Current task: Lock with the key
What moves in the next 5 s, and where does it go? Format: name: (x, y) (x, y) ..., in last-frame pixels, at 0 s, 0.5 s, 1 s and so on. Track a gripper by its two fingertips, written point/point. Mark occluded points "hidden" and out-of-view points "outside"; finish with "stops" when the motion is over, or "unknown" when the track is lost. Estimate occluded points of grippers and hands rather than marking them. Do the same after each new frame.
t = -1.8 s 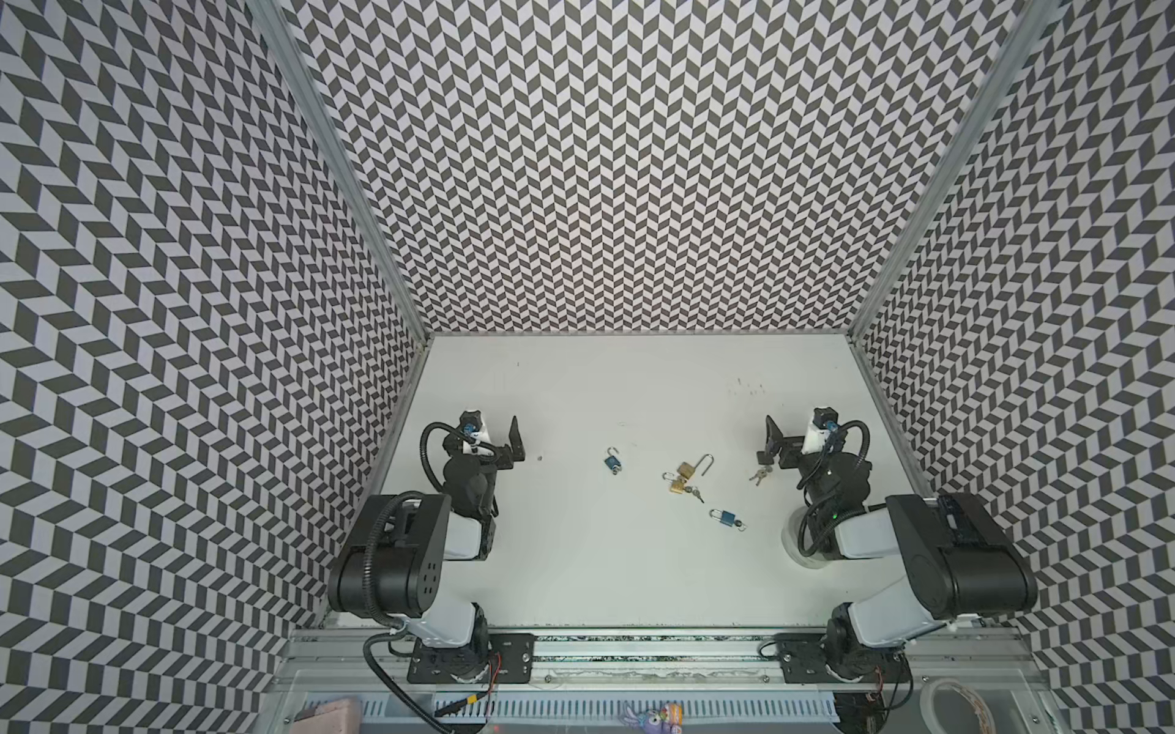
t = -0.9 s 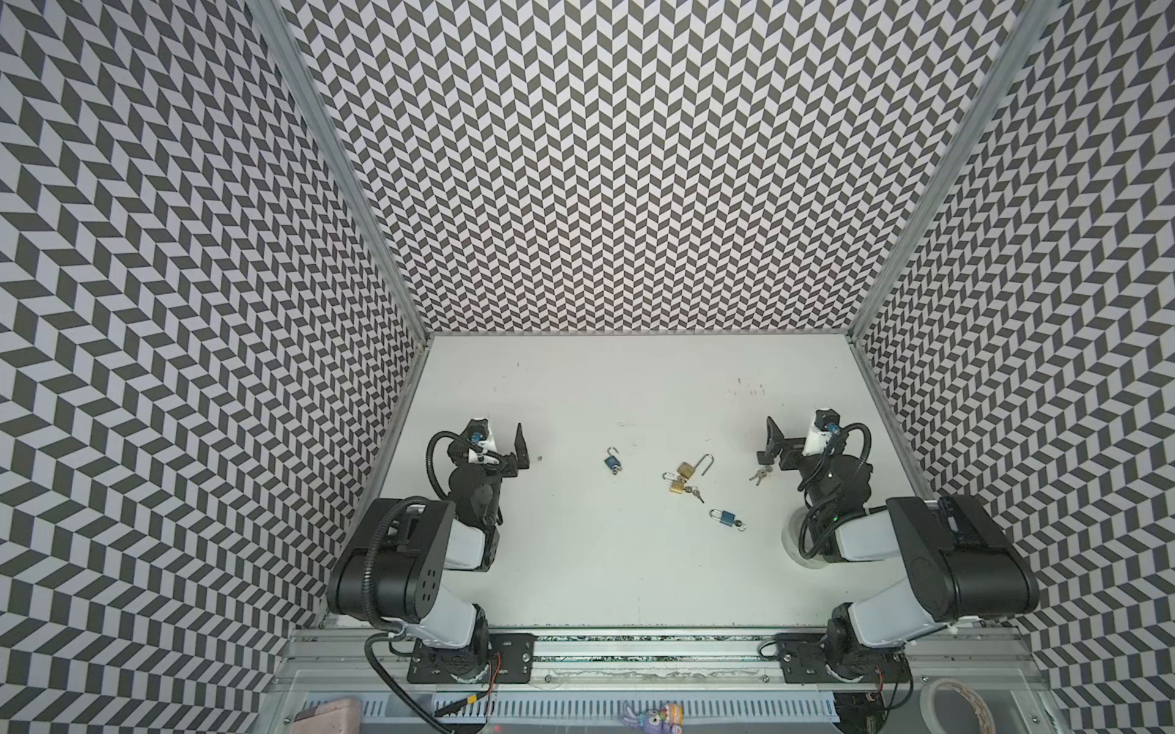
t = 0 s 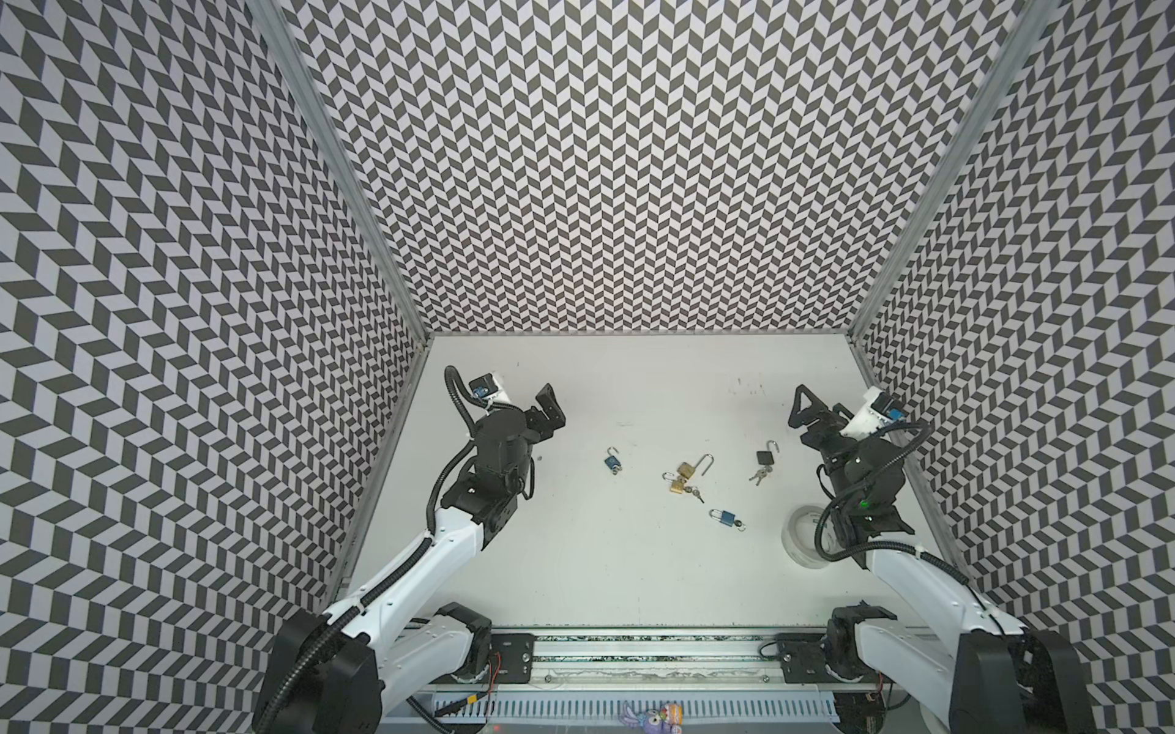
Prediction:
blue padlock: (613, 461) (613, 461) (613, 461) hidden hidden hidden hidden hidden hidden (635, 435) (643, 432)
left gripper: (549, 384)/(512, 391) (576, 417)/(547, 420) (554, 422)/(527, 424) (542, 422)/(514, 425) (537, 423)/(510, 427) (538, 424)/(510, 428) (538, 424)/(510, 428) (538, 425)/(510, 428) (538, 421)/(509, 423) (549, 400)/(515, 393) (588, 404)/(565, 364)
right gripper: (801, 385)/(839, 404) (678, 426)/(712, 418) (637, 462)/(652, 461) (613, 466)/(630, 459) (604, 469)/(621, 460) (606, 469)/(621, 461) (606, 468)/(621, 461) (607, 467)/(619, 461) (609, 465)/(620, 460) (621, 452)/(630, 447) (641, 442)/(646, 434)

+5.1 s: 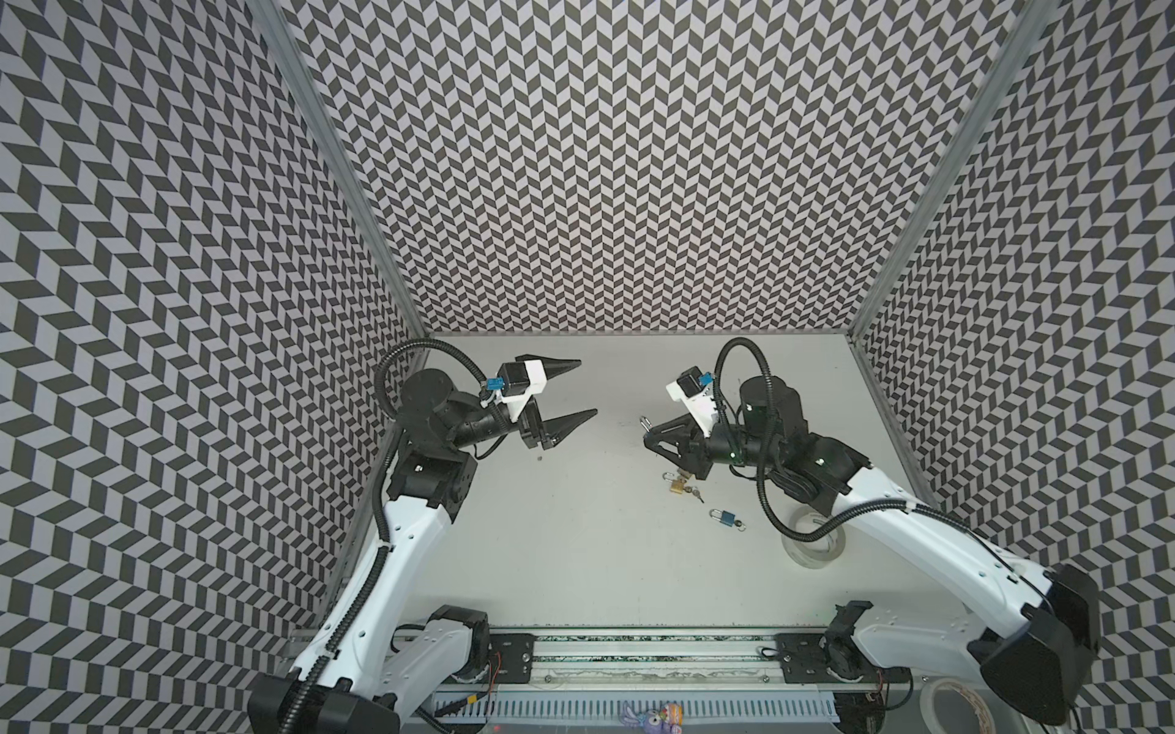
blue padlock: (646, 431) (661, 448) (661, 449) (661, 450) (661, 452) (662, 453) (663, 454) (664, 456) (665, 457) (659, 448) (656, 453)
left gripper: (599, 411)/(582, 361) (657, 453)/(659, 406) (658, 455)/(660, 417) (659, 457)/(662, 428) (659, 459)/(663, 437) (659, 459)/(662, 437) (659, 458)/(661, 439) (659, 455)/(661, 447) (659, 456)/(659, 450) (650, 449)/(650, 442) (647, 455)/(647, 448)
right gripper: (644, 442)/(648, 433) (661, 461)/(661, 448) (661, 463)/(661, 449) (661, 465)/(661, 450) (661, 466)/(661, 451) (662, 466)/(662, 451) (663, 467)/(663, 452) (663, 469)/(664, 450) (664, 473)/(668, 431) (672, 469)/(677, 413) (663, 471)/(663, 425)

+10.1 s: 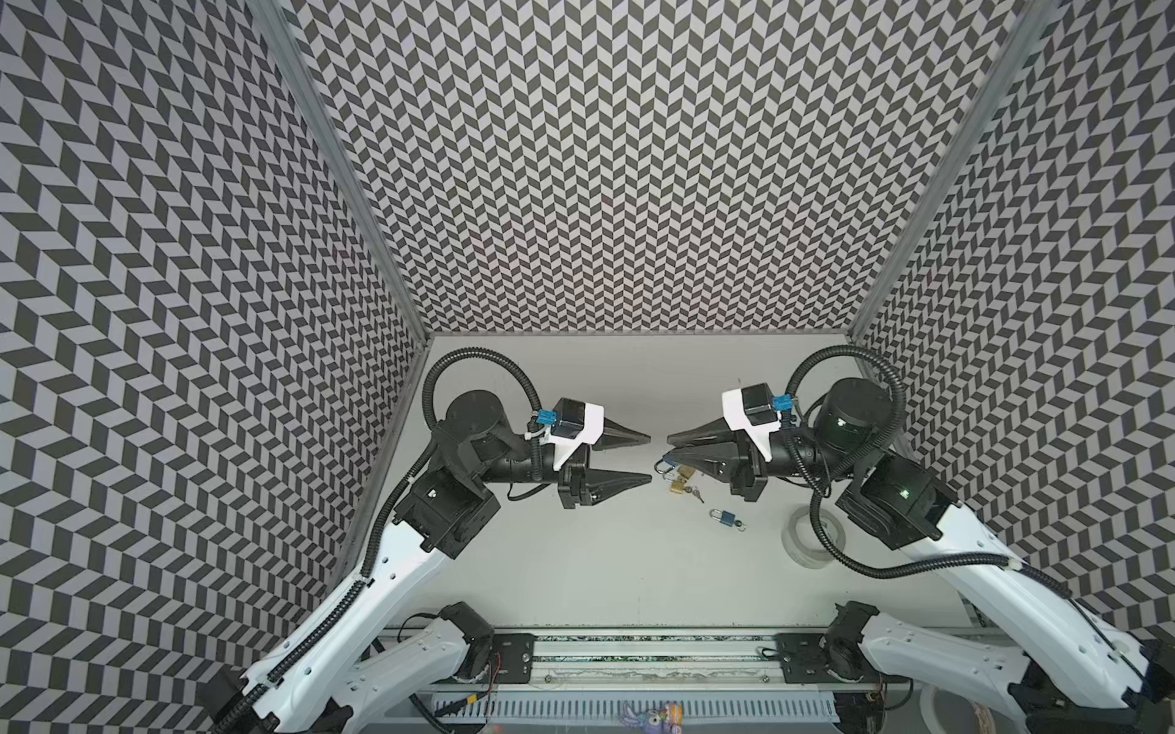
blue padlock: (666, 464) (664, 454) (665, 451) (672, 448) (672, 435) (668, 441) (666, 450) stops
left gripper: (652, 477)/(652, 439) (658, 477)/(658, 440) (663, 470)/(663, 448) (666, 455)/(665, 450) (663, 440)/(663, 435) (661, 446)/(661, 441) (661, 455)/(661, 450) (654, 459)/(654, 454) (653, 465)/(653, 450) (656, 472)/(654, 443) (659, 479)/(655, 435)

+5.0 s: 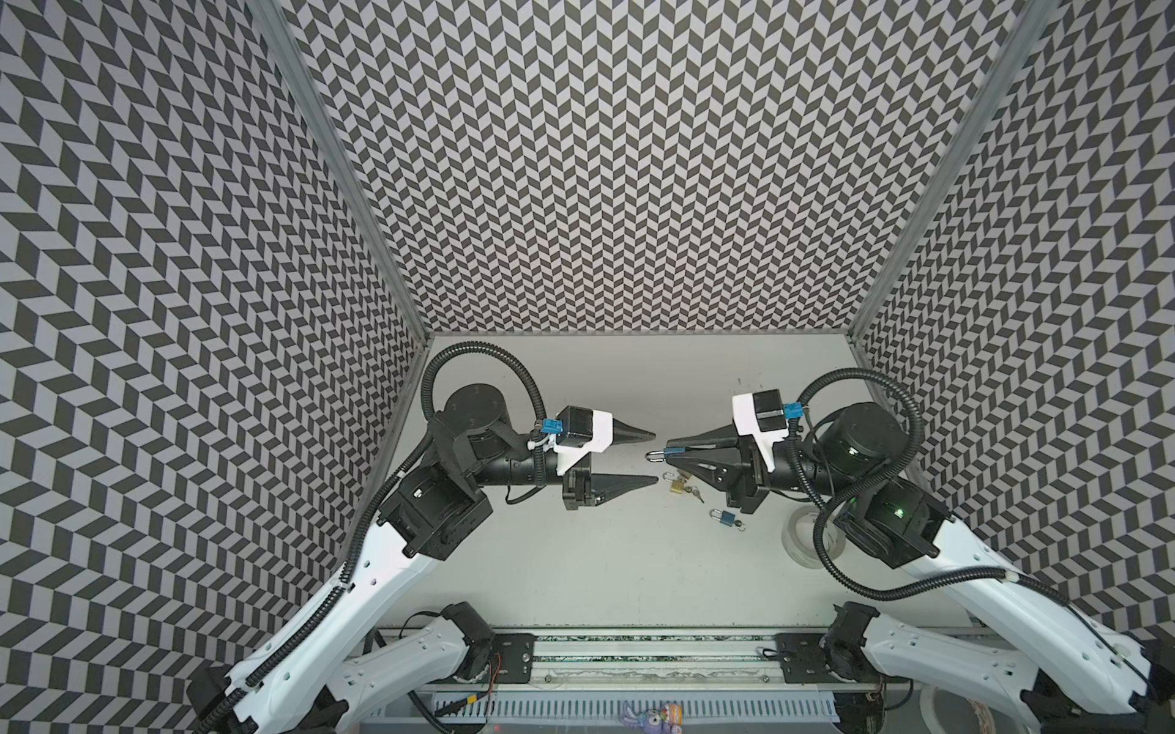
blue padlock: (666, 453) (674, 448) (674, 449) (674, 455) (672, 459) (666, 457) (655, 450) (653, 451) (649, 447) stops
small silver key: hidden hidden hidden hidden hidden hidden (677, 450) (678, 448) (689, 439) (701, 431) (706, 415)
left gripper: (659, 479)/(655, 435) (660, 471)/(658, 444) (662, 460)/(661, 449) (661, 461)/(661, 455) (661, 464)/(661, 459) (658, 464)/(658, 457) (648, 455)/(648, 450) (645, 454)/(645, 449) (642, 451)/(642, 446) stops
right gripper: (666, 459)/(666, 442) (671, 455)/(671, 437) (669, 456)/(669, 439) (670, 462)/(668, 444) (668, 466)/(668, 448) (668, 468)/(669, 441) (680, 471)/(683, 418) (677, 458)/(677, 429) (691, 446)/(691, 427) (706, 434)/(706, 424) (708, 418)/(710, 412)

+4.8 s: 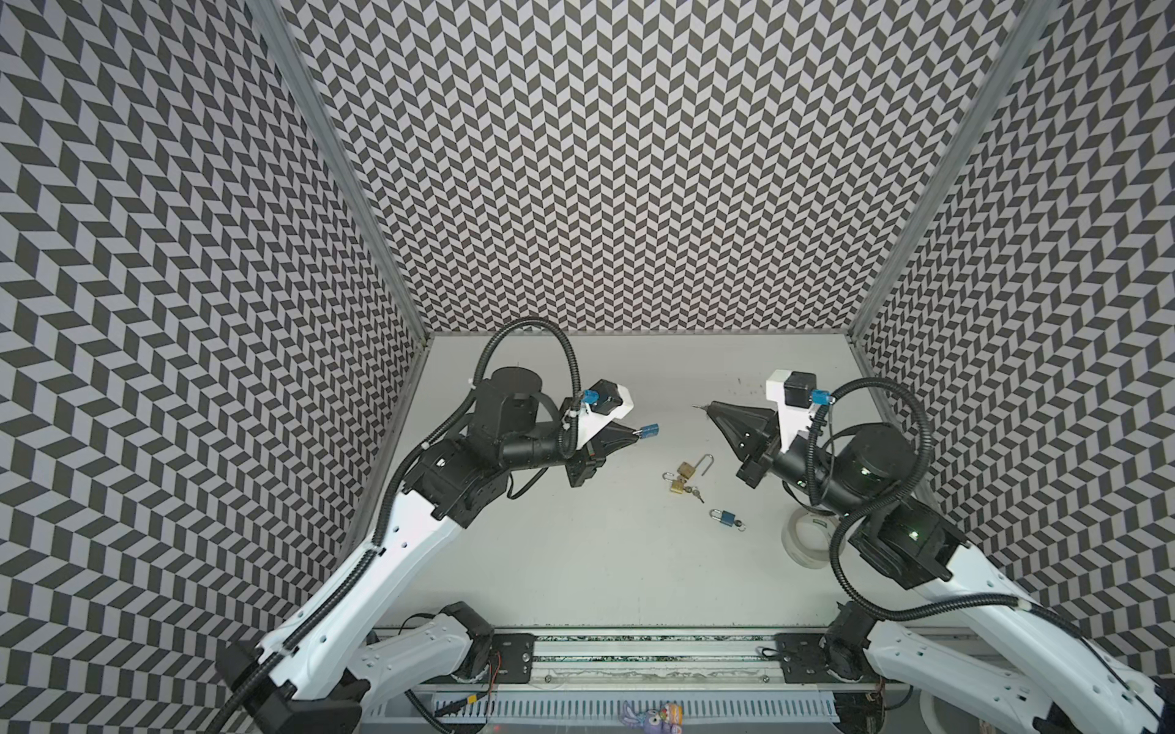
blue padlock: (644, 431) (635, 464) hidden hidden hidden (587, 503) stops
small silver key: (703, 409) (711, 424) (708, 446) (707, 456) (707, 458) (707, 459) hidden hidden hidden hidden hidden
left gripper: (641, 437)/(639, 431) (633, 468)/(632, 462) (606, 497)/(601, 491) (592, 508)/(586, 504) (592, 506)/(582, 504) (594, 497)/(576, 496) (587, 479)/(566, 480) (573, 459)/(555, 460) (560, 438)/(544, 441) (554, 429)/(540, 433) (553, 428)/(540, 433)
right gripper: (705, 411)/(707, 406) (712, 428)/(714, 422) (711, 449)/(713, 443) (709, 458)/(711, 453) (709, 460)/(711, 455) (709, 461)/(711, 457) (689, 469)/(691, 465) (657, 484)/(659, 479) (624, 499)/(626, 493) (609, 505)/(610, 498) (606, 505)/(604, 495)

